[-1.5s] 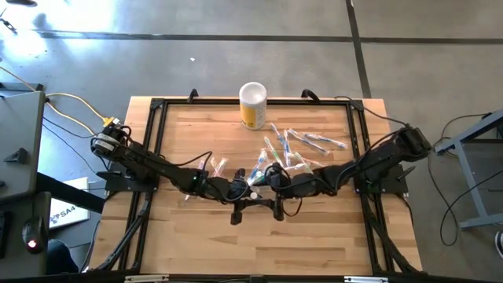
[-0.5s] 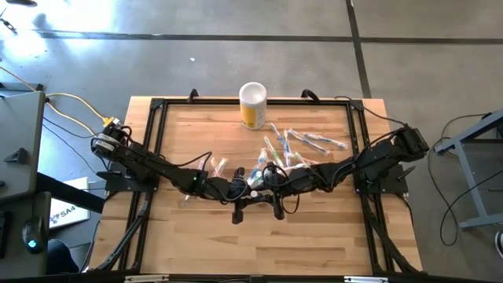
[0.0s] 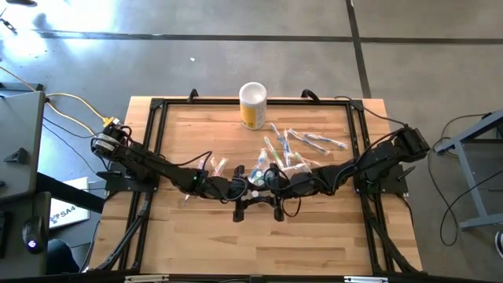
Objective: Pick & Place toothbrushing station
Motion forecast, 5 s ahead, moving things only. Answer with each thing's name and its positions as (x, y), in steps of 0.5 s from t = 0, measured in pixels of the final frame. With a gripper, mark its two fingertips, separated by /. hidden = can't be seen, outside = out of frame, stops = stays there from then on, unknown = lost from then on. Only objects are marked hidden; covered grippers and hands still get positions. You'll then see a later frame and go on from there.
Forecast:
wrapped white toothbrush: (288, 169) (288, 169) (289, 169) (289, 169) (289, 169) (289, 170) (289, 170) (291, 170) (292, 171) (293, 173) (295, 178)
robot's right gripper: (252, 198)/(251, 193) (260, 186)/(262, 181) (260, 178)/(262, 174) (262, 179)/(265, 173) (261, 179)/(266, 170) (262, 179)/(265, 173) (262, 179)/(267, 169) (260, 181)/(265, 172) (260, 179)/(263, 173) (263, 180)/(265, 176) (266, 184)/(268, 180)

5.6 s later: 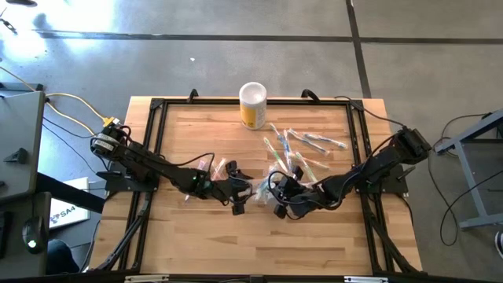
wrapped white toothbrush: (299, 186) (299, 186) (300, 187) (301, 189) (302, 192) (302, 194) (303, 197) stops
robot's left gripper: (254, 179)/(256, 192) (252, 179)/(254, 192) (255, 189)/(256, 203) stops
robot's right gripper: (268, 188)/(270, 184) (269, 185)/(271, 181) (268, 186)/(271, 181) (267, 190)/(270, 185) (270, 192)/(273, 187) (269, 196)/(272, 191) (270, 203)/(274, 194) (274, 205)/(277, 196) (274, 200)/(274, 199) (274, 204)/(274, 204) (275, 208)/(275, 208)

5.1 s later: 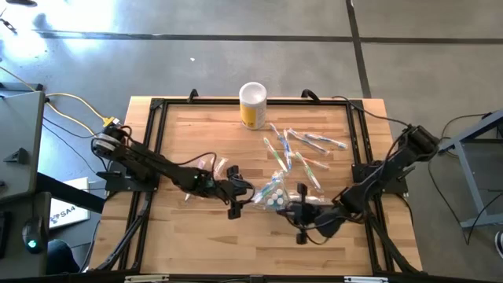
wrapped pink toothbrush: (215, 178) (215, 178) (215, 178) (215, 178) (211, 178) (211, 178) (231, 191) (237, 186) (246, 187) (256, 187) (263, 187)
wrapped lilac toothbrush: (194, 180) (194, 180) (194, 180) (194, 180) (191, 178) (183, 173) stops
robot's left gripper: (252, 187)/(253, 200) (217, 182)/(218, 195) (206, 169)/(213, 179) (211, 176)/(218, 186) (210, 179)/(211, 182) (208, 169)/(209, 170) (238, 196)/(238, 197) (246, 188)/(245, 189) (255, 192)/(255, 193) (259, 194)/(259, 195) (260, 194)/(259, 198)
robot's right gripper: (277, 212)/(277, 212) (294, 239)/(294, 239) (286, 230)/(286, 230) (286, 230)/(286, 230) (286, 230)/(286, 230) (284, 226)/(284, 226) (284, 223)/(284, 223) stops

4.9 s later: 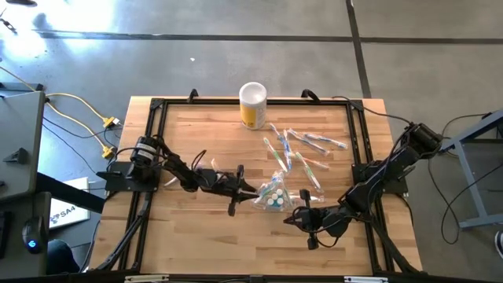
robot's left gripper: (260, 194)/(259, 197) (259, 181)/(260, 189) (260, 184)/(260, 195) (253, 180)/(252, 192) (241, 179)/(241, 191) (236, 184)/(236, 196) (235, 188)/(234, 200) (235, 188)/(234, 200) (235, 189)/(235, 201) (235, 194)/(233, 206) (234, 194)/(233, 205)
robot's right gripper: (284, 221)/(284, 221) (284, 221)/(284, 221) (285, 224)/(285, 224) (288, 218)/(288, 218) (309, 192)/(309, 192) (323, 146)/(323, 146) (337, 115)/(338, 115) (340, 137)/(340, 137) (340, 140)/(342, 138) (333, 142)/(343, 136) (332, 144)/(341, 137)

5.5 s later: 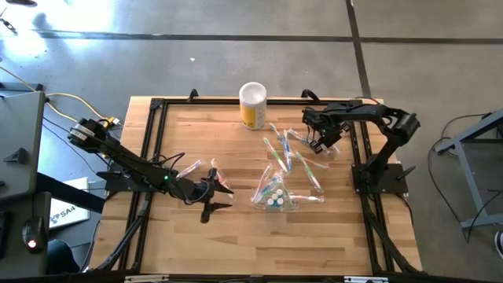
wrapped blue toothbrush: (324, 141) (333, 135) (334, 130) (298, 142) (287, 166) (289, 175) (293, 180) (296, 185) (293, 190) (292, 193) (290, 193)
robot's right gripper: (336, 145)/(337, 145) (351, 133)/(352, 133) (342, 132)/(342, 132) (309, 134)/(309, 134) (291, 156)/(291, 156) (297, 191)/(297, 192) (303, 186)/(303, 186) (300, 177)/(300, 177) (294, 181)/(294, 181) (292, 186)/(292, 186) (291, 185)/(290, 185)

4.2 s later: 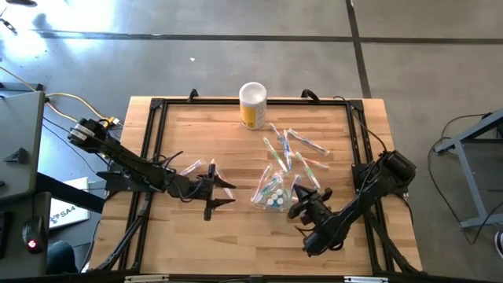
robot's left gripper: (236, 189)/(236, 200) (235, 193)/(234, 205) (235, 195)/(233, 207) (235, 195)/(234, 206) (236, 194)/(234, 206) (236, 194)/(234, 206) (236, 194)/(234, 206) (236, 194)/(234, 206) (235, 194)/(234, 206) (235, 195)/(233, 207) (233, 199)/(231, 210)
robot's right gripper: (295, 184)/(295, 184) (291, 186)/(291, 186) (290, 185)/(290, 185) (290, 186)/(290, 186) (292, 187)/(292, 187) (294, 185)/(291, 186) (295, 184)/(289, 187) (303, 169)/(302, 169) (320, 154)/(324, 147) (308, 144)/(313, 137) (324, 130)/(330, 125)

